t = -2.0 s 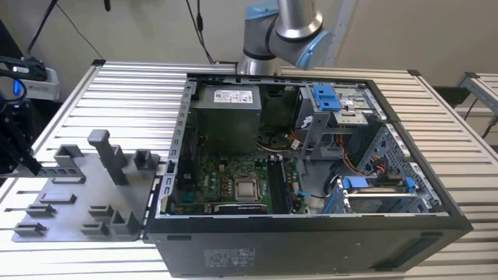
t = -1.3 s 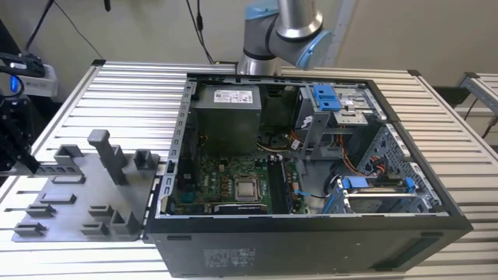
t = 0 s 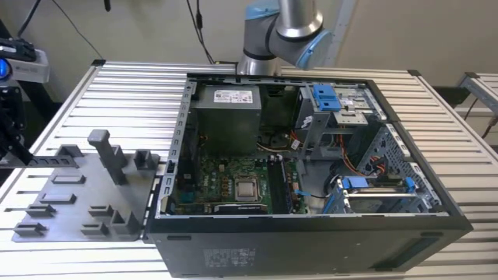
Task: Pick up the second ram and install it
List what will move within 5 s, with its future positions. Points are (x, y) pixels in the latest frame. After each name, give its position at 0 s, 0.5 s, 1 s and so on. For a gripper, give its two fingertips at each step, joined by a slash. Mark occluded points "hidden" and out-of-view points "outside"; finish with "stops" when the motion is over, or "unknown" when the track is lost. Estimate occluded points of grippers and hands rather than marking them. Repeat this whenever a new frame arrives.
RAM stick: (25, 162) (21, 158) (17, 154) (14, 150) (11, 146) (8, 141) (4, 137) (1, 132) (0, 130) stops
gripper: (26, 163)/(25, 166) (22, 159)/(21, 162) (19, 155)/(17, 158) (15, 151)/(14, 153) (11, 147)/(10, 149) (7, 143)/(5, 145) (3, 138)/(1, 140) outside outside stops

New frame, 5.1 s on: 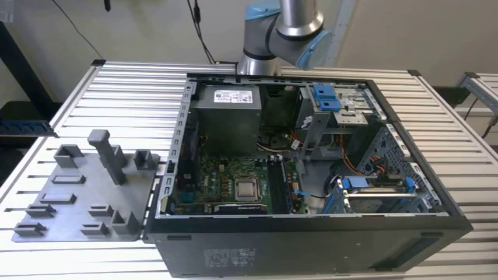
RAM stick: (0, 128) (2, 128) (9, 128) (22, 128) (35, 128) (49, 128) (63, 128) (78, 128) (92, 128) (105, 128) (119, 128)
gripper: outside outside (7, 129)/(5, 131) (18, 129)/(16, 131) (31, 128)/(30, 131) (45, 128)/(44, 131) (59, 128)/(57, 130) (73, 128)/(71, 130) (86, 128)/(85, 130) (99, 128)/(98, 130) (113, 128)/(112, 130)

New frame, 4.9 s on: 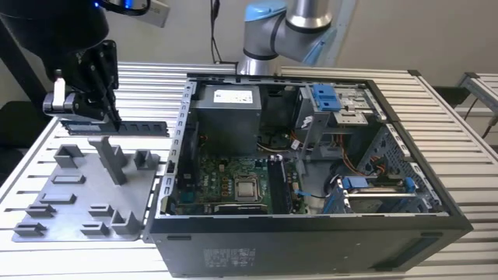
RAM stick: (116, 128) (129, 128) (142, 128) (155, 128) (168, 128) (180, 128) (193, 128) (206, 128) (219, 128) (232, 128) (246, 128)
gripper: (110, 128)/(109, 130) (123, 128)/(122, 130) (136, 128)/(135, 130) (149, 128)/(148, 130) (162, 127)/(161, 129) (174, 127)/(174, 129) (187, 127)/(187, 129) (200, 127)/(200, 129) (213, 127)/(213, 129) (226, 127)/(226, 129) (241, 127)/(241, 129)

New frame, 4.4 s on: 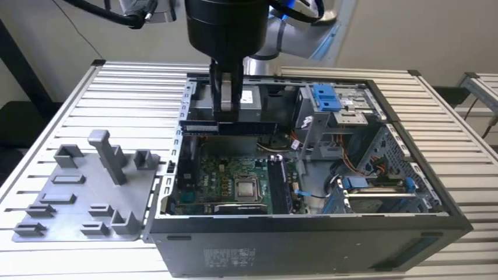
RAM stick: (229, 128) (243, 128) (258, 128) (272, 128) (286, 129) (299, 129) (312, 129) (318, 129) (319, 129) (317, 125) (314, 120)
gripper: (223, 127)/(223, 129) (238, 127)/(238, 129) (252, 127)/(252, 129) (266, 127)/(267, 129) (280, 126)/(281, 128) (294, 126)/(294, 128) (306, 126)/(307, 128) (313, 126)/(314, 128) (313, 126)/(314, 128) (313, 124)/(313, 126) (311, 118)/(311, 120)

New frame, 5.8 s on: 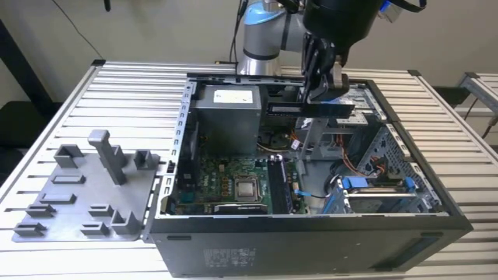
RAM stick: (310, 110) (307, 105) (304, 99) (301, 94) (300, 92) stops
gripper: (307, 109)/(307, 110) (304, 103)/(305, 105) (301, 98)/(301, 100) (298, 93)/(299, 94) (296, 88)/(297, 90) stops

